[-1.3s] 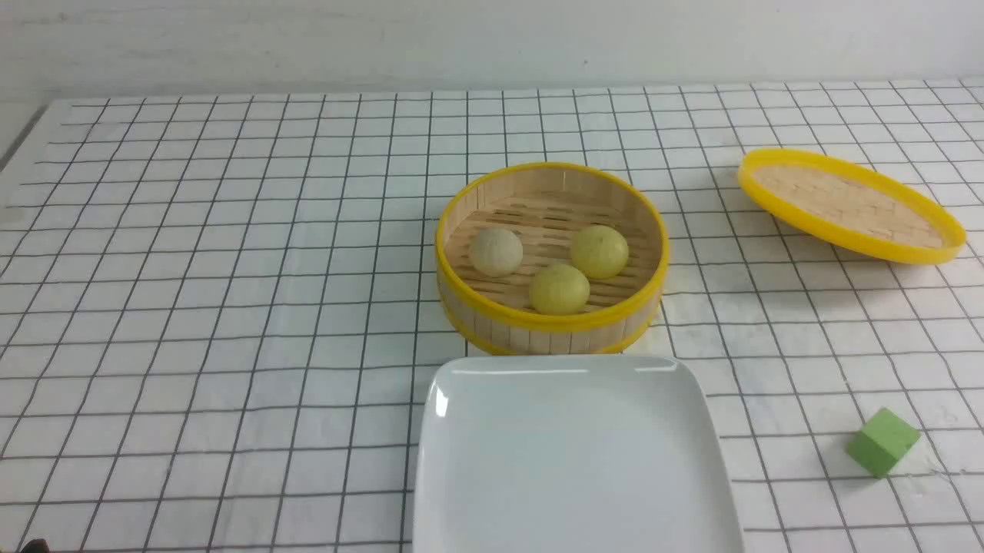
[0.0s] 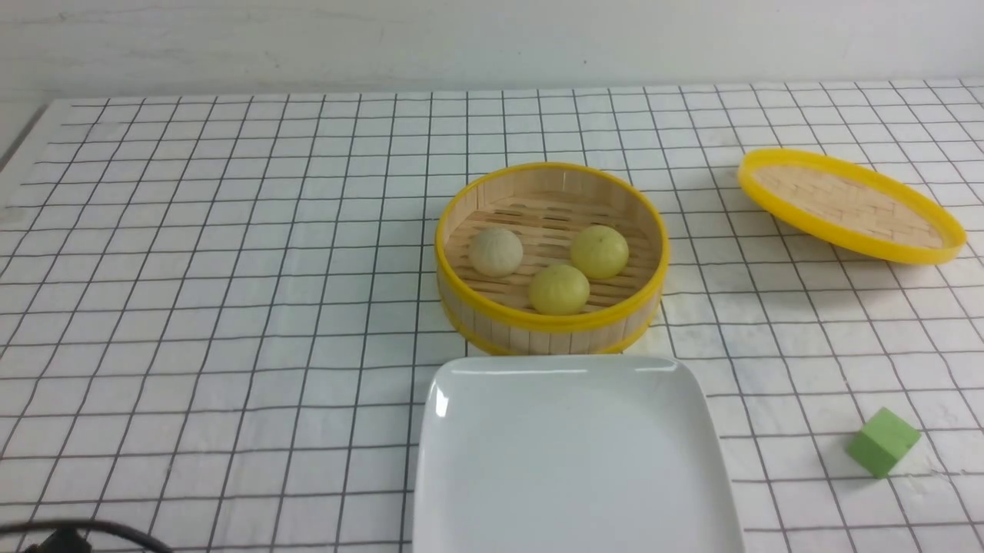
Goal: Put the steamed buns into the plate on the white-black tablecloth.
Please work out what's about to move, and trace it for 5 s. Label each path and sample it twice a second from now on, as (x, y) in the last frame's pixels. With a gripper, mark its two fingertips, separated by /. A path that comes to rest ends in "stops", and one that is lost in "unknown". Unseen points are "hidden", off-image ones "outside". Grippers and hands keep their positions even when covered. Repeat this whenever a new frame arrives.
yellow steamed bun: (600, 252) (600, 252) (600, 252) (600, 252) (612, 245) (624, 238) (650, 321) (681, 443) stops
yellow steamed bun: (560, 290) (560, 290) (560, 290) (560, 290) (560, 290) (560, 290) (560, 290) (560, 290) (560, 290) (585, 280) (617, 266)
robot's left gripper: outside/(58, 548) (79, 512)/(71, 487) (112, 491)/(112, 491) (167, 528)/(173, 526) (165, 527)/(178, 521) (167, 525)/(184, 517) (166, 528)/(185, 520) (164, 535)/(187, 525) (157, 538)/(182, 528) (155, 539)/(182, 528) (151, 521)/(179, 510)
robot's right gripper: outside outside outside (768, 412)/(787, 405) (613, 246)/(652, 233) (602, 239)/(608, 237) (695, 235)/(697, 235) (662, 430)/(670, 428) (617, 301)/(666, 287) (543, 275)/(583, 263) (585, 251)/(588, 250)

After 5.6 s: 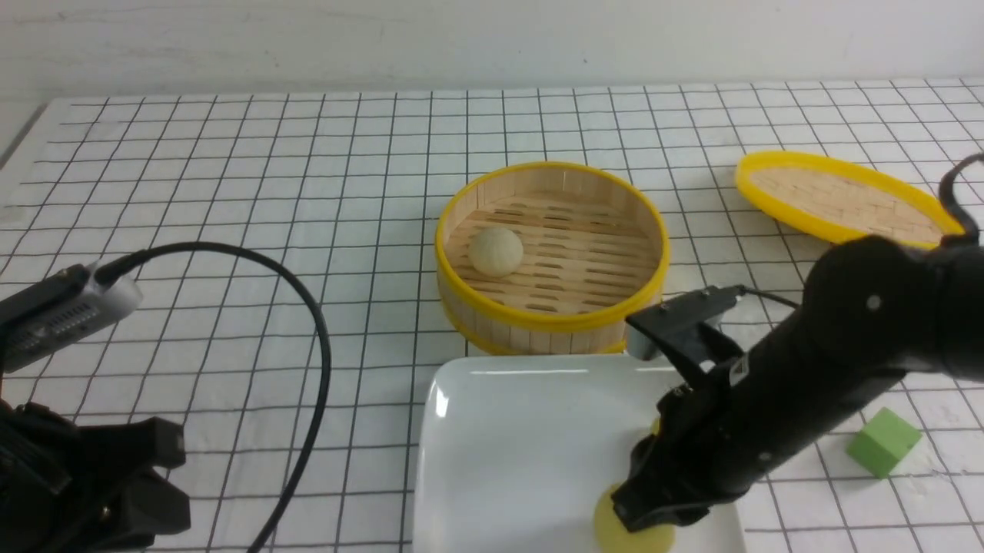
white steamed bun: (497, 252) (497, 252) (497, 252) (497, 252) (488, 217) (506, 335) (529, 446) (529, 457) stops
robot's left gripper: (148, 524)/(180, 511) (160, 476)/(199, 459) (381, 314)/(428, 308) (463, 213)/(516, 218) (488, 246)/(492, 247) (466, 230)/(470, 230) (527, 444)/(558, 450) (524, 365)/(599, 374) (532, 348)/(538, 349) (523, 341)/(524, 341) (522, 328)/(524, 329)
robot's right gripper: (621, 511)/(633, 503) (686, 413)/(727, 385) outside outside outside outside outside outside outside outside outside

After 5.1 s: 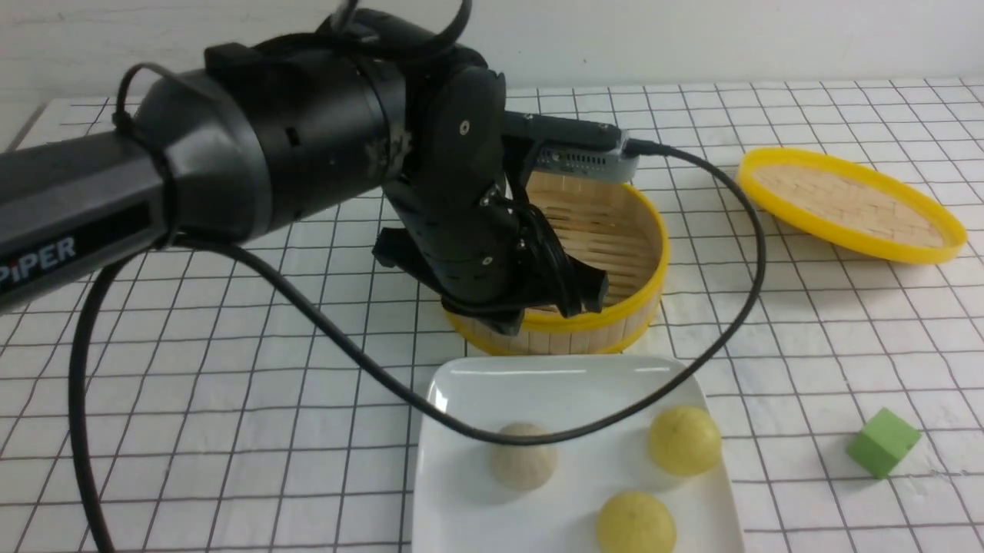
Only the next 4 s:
robot's left gripper: (515, 321)/(517, 321) (362, 176)/(365, 177) (41, 406)/(45, 407) (177, 473)/(180, 473) (96, 492)/(102, 493) outside outside stops

